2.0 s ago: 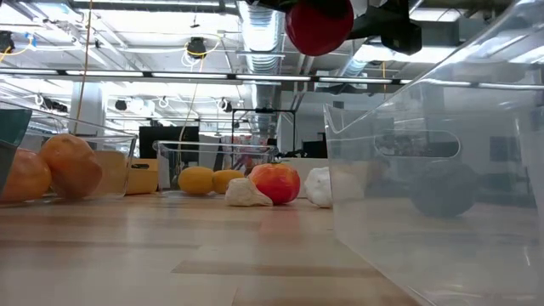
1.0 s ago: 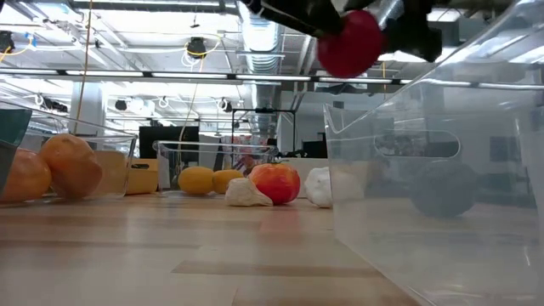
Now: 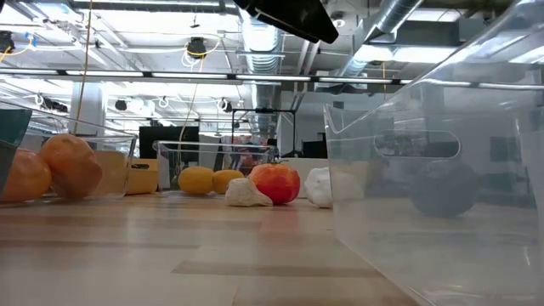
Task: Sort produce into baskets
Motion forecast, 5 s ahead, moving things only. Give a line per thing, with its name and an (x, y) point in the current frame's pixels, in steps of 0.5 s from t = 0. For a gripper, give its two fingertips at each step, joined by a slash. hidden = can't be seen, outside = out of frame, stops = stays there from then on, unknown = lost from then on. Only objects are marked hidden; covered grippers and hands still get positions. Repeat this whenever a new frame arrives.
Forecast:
beige garlic bulb: (246, 193) (246, 193) (246, 193) (246, 193) (246, 193) (246, 193) (246, 193) (246, 193) (257, 172) (287, 121) (316, 69)
robot's left gripper: (317, 38)/(331, 39) (318, 37)/(332, 39) (317, 38)/(331, 40) (306, 63)/(319, 72) (249, 124)/(252, 129) (234, 155)/(245, 165) (237, 178)/(254, 185) (234, 187)/(249, 192) (237, 190)/(245, 193) (237, 190)/(243, 191) (266, 121)/(271, 114)
robot's right gripper: outside outside outside outside outside (512, 27)/(489, 78) (467, 72)/(463, 104) (451, 81)/(453, 109) stops

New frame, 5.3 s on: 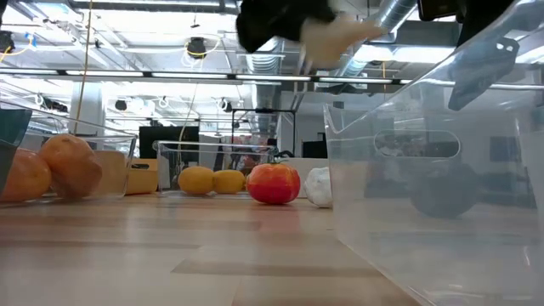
beige garlic bulb: (334, 38) (360, 22) (386, 6) (402, 102) (483, 200) (471, 201) stops
dark avocado: (444, 189) (444, 189) (444, 189) (444, 189) (444, 189) (444, 189) (444, 189) (444, 189) (443, 189) (445, 182) (455, 153)
robot's left gripper: (322, 44)/(328, 23) (348, 4)/outside outside (379, 2)/outside (369, 19)/outside (309, 38)/(317, 6) (238, 56)/(240, 45) (233, 83)/(231, 70) (236, 80)/(234, 67) (239, 78)/(237, 63) (239, 78)/(238, 63)
robot's right gripper: (451, 80)/(454, 109) (450, 79)/(453, 109) (448, 77)/(451, 108) (445, 79)/(449, 109) (444, 79)/(449, 109) (444, 79)/(449, 109) (437, 81)/(445, 110) (420, 109)/(435, 127) (437, 177)/(448, 172) (440, 195)/(446, 190) (464, 83)/(462, 111)

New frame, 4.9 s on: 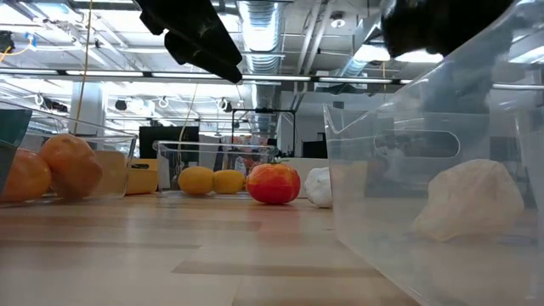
beige garlic bulb: (471, 201) (471, 201) (471, 201) (471, 201) (471, 201) (471, 201) (471, 201) (471, 201) (476, 201) (484, 201) (493, 201)
white garlic bulb: (328, 187) (328, 187) (328, 187) (328, 187) (328, 187) (328, 187) (329, 187) (349, 126) hidden hidden hidden
robot's left gripper: (239, 78)/(238, 63) (239, 78)/(238, 63) (240, 77)/(239, 62) (240, 77)/(239, 62) (242, 75)/(241, 59) (244, 72)/(243, 57) (244, 73)/(243, 57) (244, 73)/(243, 57) (245, 74)/(244, 59) (246, 74)/(245, 61) (248, 80)/(251, 66)
robot's right gripper: (451, 123)/(452, 139) outside outside outside/(459, 67) (330, 66)/(339, 91) (310, 170)/(328, 164) (319, 186)/(330, 180) (332, 149)/(337, 151) outside/(415, 12) outside outside/(435, 6)

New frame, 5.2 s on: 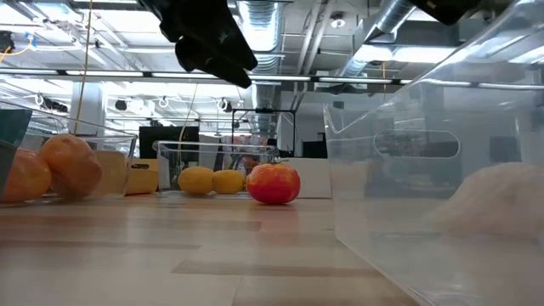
red tomato: (274, 184) (274, 184) (274, 184) (274, 184) (274, 184) (274, 184) (275, 184) (277, 184) (279, 184) (301, 163) (350, 94)
robot's left gripper: (249, 84)/(254, 69) (248, 94)/(255, 75) (246, 99)/(250, 81) (260, 91)/(281, 60) (256, 115)/(288, 90) (254, 136)/(287, 115) (261, 159)/(297, 150) (257, 181)/(293, 179) (262, 187)/(292, 187) (279, 179)/(304, 178) (343, 95)/(368, 87)
robot's right gripper: outside/(435, 7) outside/(436, 9) outside/(436, 9) outside/(421, 16) (403, 48)/(394, 73) (381, 62)/(382, 82) (383, 63)/(383, 83) (385, 65)/(385, 84) (386, 65)/(385, 84) (426, 66)/(426, 87) (403, 36)/(416, 77)

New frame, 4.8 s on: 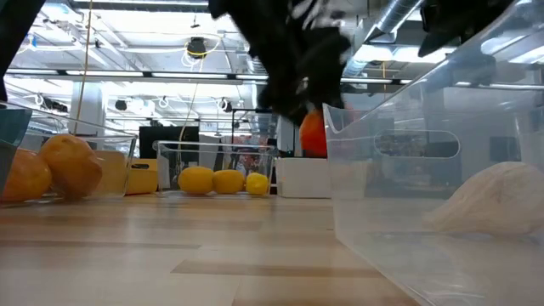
red tomato: (329, 132) (382, 37) (386, 30) (397, 16) (397, 17) (397, 17) (396, 17) (394, 19) (390, 23) (387, 27) (381, 25)
robot's left gripper: (319, 136)/(342, 131) (365, 50)/(393, 33) (368, 45)/(395, 27) (378, 30)/(403, 13) (378, 27)/(404, 12) (378, 27)/(404, 12) (378, 27)/(404, 12) (376, 30)/(398, 23) (373, 36)/(394, 29) (373, 37)/(394, 29) (369, 34)/(394, 30)
robot's right gripper: (417, 57)/(427, 91) (389, 11)/(399, 60) outside/(394, 51) outside/(411, 41) outside/(408, 49) outside/(404, 51) outside/(405, 56) outside/(407, 60) (388, 5)/(395, 59) (387, 4)/(394, 57) (384, 2)/(390, 55)

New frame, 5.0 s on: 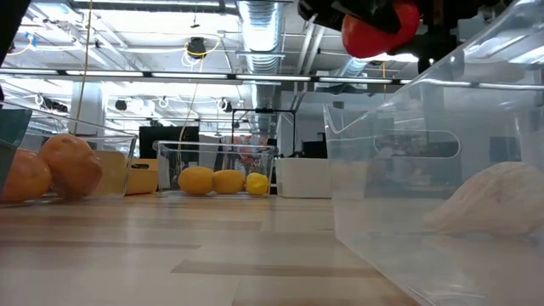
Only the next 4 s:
red tomato: (381, 25) (411, 20) (486, 0) hidden hidden hidden hidden hidden hidden
robot's left gripper: (369, 34)/(394, 30) (310, 32)/(317, 27) (202, 5)/outside (152, 40)/(132, 8) (141, 56)/(122, 29) (142, 59)/(123, 41) (142, 60)/(123, 43) (142, 62)/(124, 46) (142, 63)/(125, 47)
robot's right gripper: (384, 2)/(390, 55) outside/(422, 47) outside/(536, 15) outside outside outside outside outside outside

